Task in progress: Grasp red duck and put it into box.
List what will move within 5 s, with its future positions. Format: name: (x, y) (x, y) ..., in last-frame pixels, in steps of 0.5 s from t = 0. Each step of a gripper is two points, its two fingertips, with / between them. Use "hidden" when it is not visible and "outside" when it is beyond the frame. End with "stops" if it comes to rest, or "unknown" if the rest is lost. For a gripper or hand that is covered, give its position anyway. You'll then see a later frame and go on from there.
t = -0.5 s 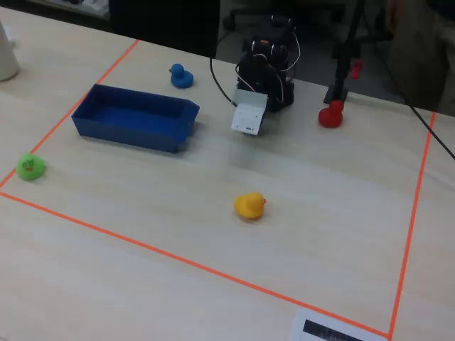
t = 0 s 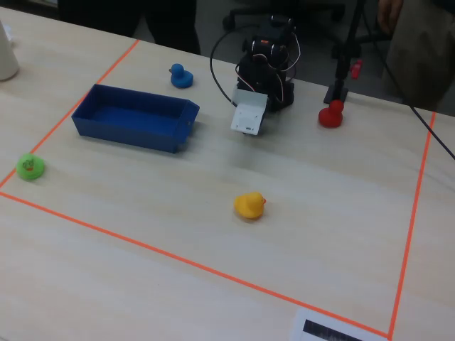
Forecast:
gripper: (246, 135)/(247, 136) (246, 135)/(247, 136) (246, 135)/(247, 136) (246, 135)/(247, 136) (246, 135)/(247, 136) (250, 136)/(250, 136) (281, 143)/(292, 143) (324, 120)/(337, 117) (316, 111)/(332, 111) (313, 102)/(330, 103) (328, 111)/(345, 111)

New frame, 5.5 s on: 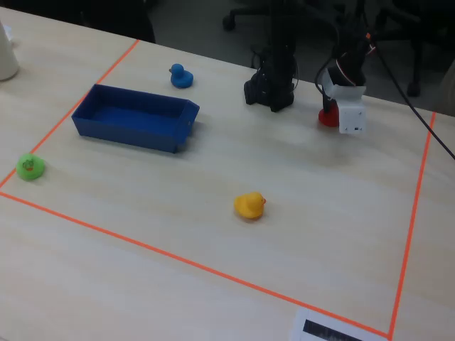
red duck: (331, 115) (329, 114) (322, 113) (310, 112) (236, 121) (134, 90) (134, 107) (135, 121) (144, 121) stops
gripper: (326, 114)/(342, 115) (321, 116)/(337, 117) (317, 114)/(322, 115) (321, 108)/(326, 109) (234, 131)/(239, 132) (129, 82)/(131, 85) (131, 94)/(132, 97) (135, 99)/(140, 109) (191, 106)/(191, 106) (250, 126)/(250, 126) (247, 134)/(247, 134)

